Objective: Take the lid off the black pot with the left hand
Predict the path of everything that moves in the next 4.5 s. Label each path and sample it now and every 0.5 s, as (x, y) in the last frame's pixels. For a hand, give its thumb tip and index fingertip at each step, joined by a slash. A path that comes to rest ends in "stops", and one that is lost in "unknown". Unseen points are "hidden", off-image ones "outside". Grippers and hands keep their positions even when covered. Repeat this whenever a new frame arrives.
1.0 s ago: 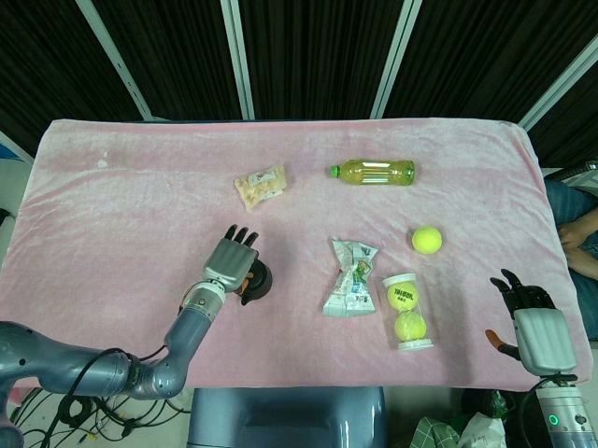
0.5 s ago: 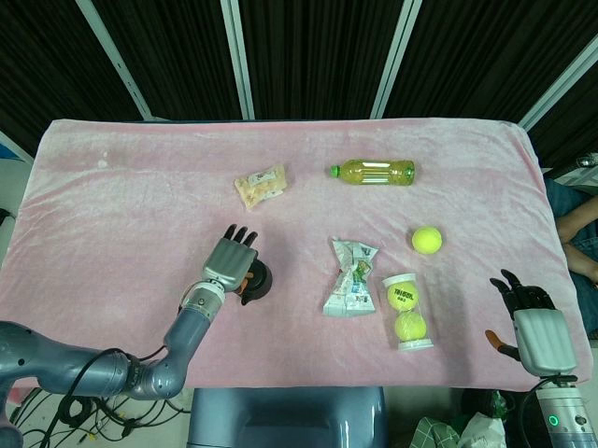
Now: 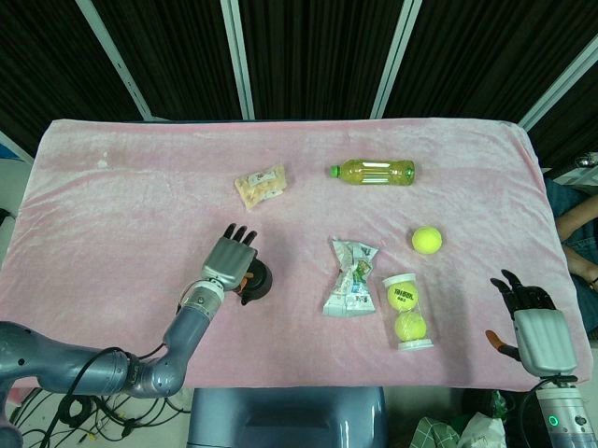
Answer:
round black pot lid: (251, 276) (251, 276) (252, 276) (255, 273) (235, 262) (203, 267) (208, 273) stops
left robot hand: (251, 275)/(252, 267) (251, 275)/(252, 269) (252, 275)/(253, 270) (256, 273)/(256, 267) (235, 263)/(236, 256) (204, 268)/(203, 261) (209, 274)/(209, 267) (205, 274)/(212, 247) (162, 284)/(176, 226) (114, 301)/(121, 241)

